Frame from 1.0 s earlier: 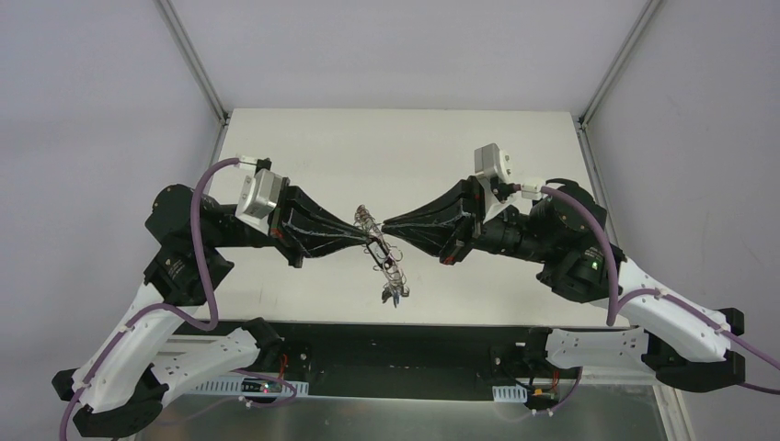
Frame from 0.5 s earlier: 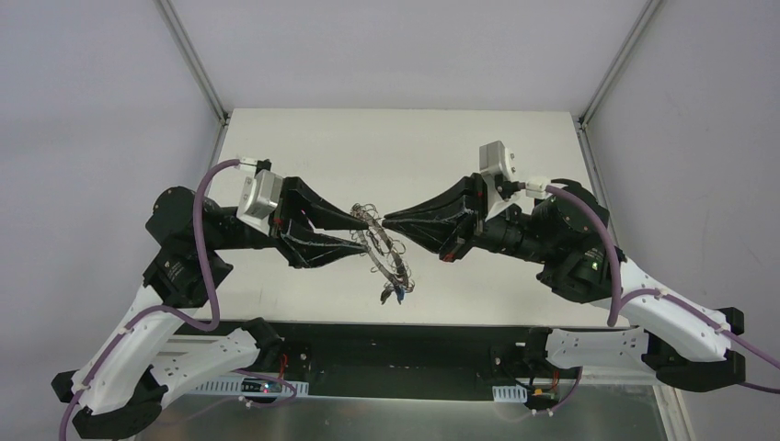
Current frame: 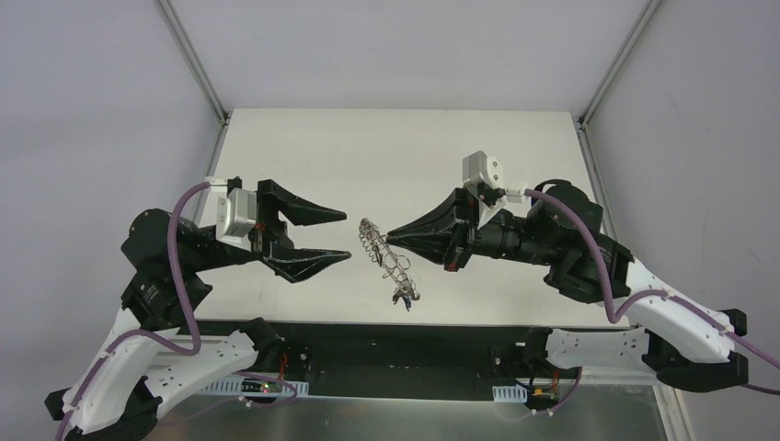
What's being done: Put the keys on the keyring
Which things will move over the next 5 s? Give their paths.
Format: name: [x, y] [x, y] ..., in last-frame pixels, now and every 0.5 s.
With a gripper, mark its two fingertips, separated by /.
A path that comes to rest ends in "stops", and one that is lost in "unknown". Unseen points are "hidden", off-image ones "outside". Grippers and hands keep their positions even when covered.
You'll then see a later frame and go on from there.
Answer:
large metal keyring with tagged keys: [388, 259] [392, 284] [390, 287] [400, 275] [401, 222] [399, 230] [400, 227] [397, 227] stops
robot's left gripper: [349, 215]/[352, 249] [380, 216]/[380, 258] [388, 256]/[383, 271] [389, 254]/[386, 264] [395, 219]/[398, 225] [399, 212]/[405, 216] [404, 216]/[410, 218] [396, 207]/[407, 210] [374, 171]/[405, 182] [340, 157]/[378, 171] [302, 176]/[343, 187]
robot's right gripper: [387, 236]/[387, 236] [391, 258]/[391, 258] [387, 263]/[387, 263] [391, 250]/[391, 249] [423, 224]/[436, 205] [427, 221]/[444, 208] [432, 224]/[450, 215] [425, 224]/[449, 214] [424, 221]/[461, 212] [437, 201]/[478, 199] [443, 180]/[487, 186]

